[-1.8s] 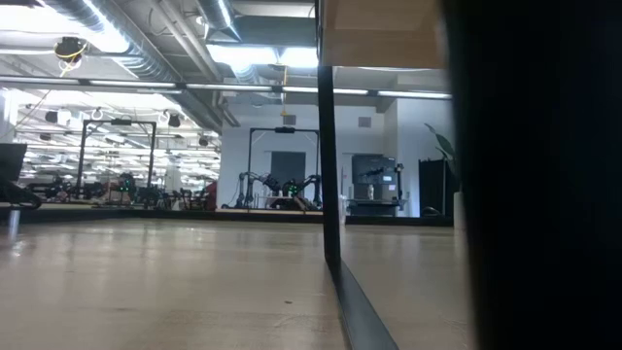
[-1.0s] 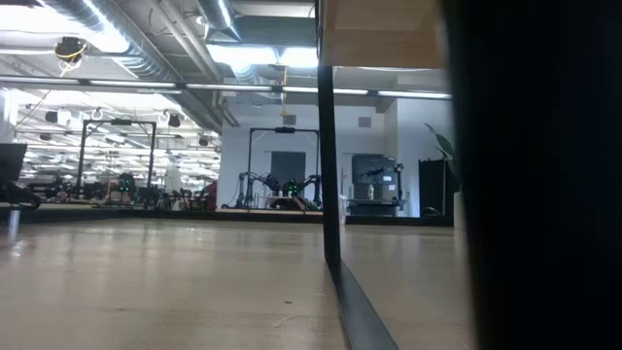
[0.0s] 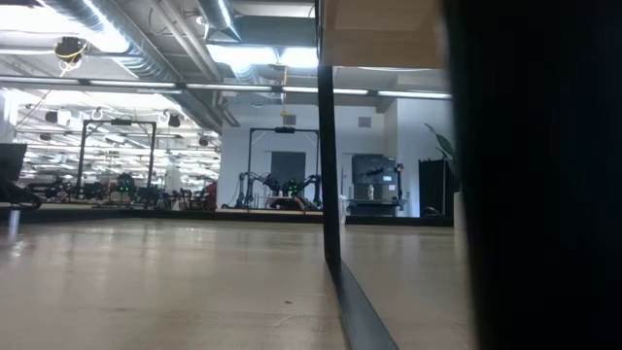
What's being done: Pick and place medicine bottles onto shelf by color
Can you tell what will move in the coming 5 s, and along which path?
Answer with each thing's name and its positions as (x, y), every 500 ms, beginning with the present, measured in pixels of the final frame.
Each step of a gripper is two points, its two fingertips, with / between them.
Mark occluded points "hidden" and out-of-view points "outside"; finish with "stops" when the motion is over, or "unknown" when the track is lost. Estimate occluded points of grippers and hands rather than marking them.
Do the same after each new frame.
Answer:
white medicine bottle with yellow label: hidden hidden hidden hidden hidden hidden (28, 67) (146, 148) (196, 200) (234, 197) (277, 180)
robot's left gripper: outside outside outside outside outside outside (43, 70)/(16, 48) (160, 146)/(151, 141) (205, 196)/(201, 196) (245, 188)/(243, 187) (282, 175)/(281, 175)

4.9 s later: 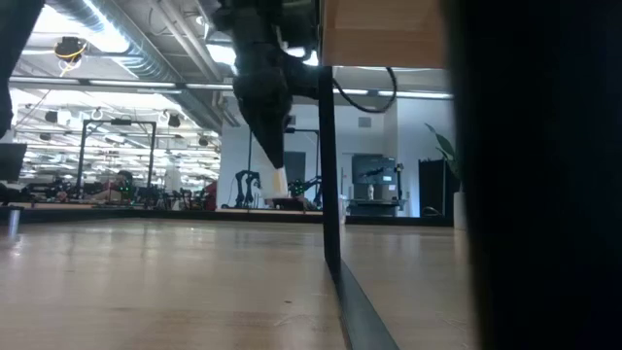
white medicine bottle with yellow label: (273, 175) (292, 198) (299, 207) stops
robot's left gripper: (279, 169)/(278, 167) (305, 194)/(304, 194) (306, 201)/(306, 201) (306, 201)/(305, 201) (307, 200)/(305, 201) (305, 168)/(305, 167) (296, 93)/(298, 79) (261, 25)/outside (218, 1)/outside outside outside
robot's right gripper: outside outside outside outside outside outside outside outside outside outside (359, 2)/(355, 22)

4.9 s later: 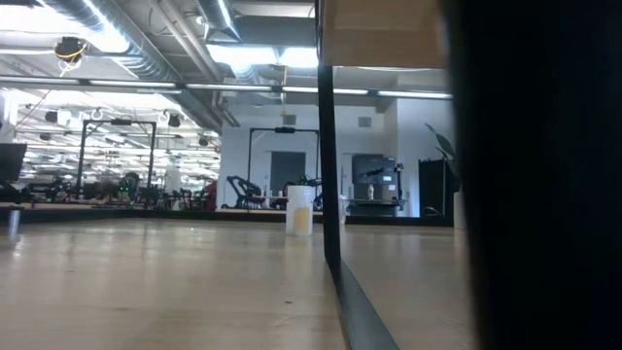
white medicine bottle with yellow label: (299, 210) (299, 210) (299, 210) (299, 210) (299, 210) (300, 210) (310, 173) hidden hidden hidden hidden
robot's right gripper: outside/(357, 17) (337, 44)/(335, 65) (298, 148)/(303, 154) (295, 185)/(300, 185) (295, 200)/(299, 199) (296, 199)/(301, 199) (307, 163)/(312, 167) (358, 54)/(361, 65) outside outside outside

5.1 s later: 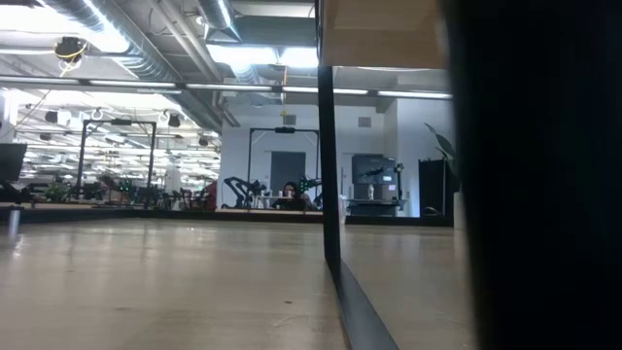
robot's left gripper: outside outside outside outside outside outside outside outside outside outside (286, 64)/(291, 45)

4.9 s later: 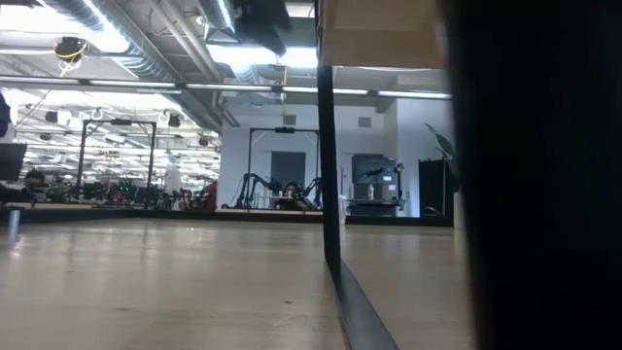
robot's left gripper: (284, 51)/(289, 30) (300, 114)/(301, 102) (312, 155)/(318, 146) (307, 146)/(306, 132) (306, 155)/(304, 142) (322, 169)/(320, 165) (325, 171)/(327, 168) (329, 192)/(333, 189) (339, 193)/(344, 191) (338, 197)/(345, 200) (337, 198)/(343, 200)
robot's right gripper: outside outside outside outside (381, 8)/(385, 24) (378, 12)/(384, 28) (375, 11)/(381, 27) stops

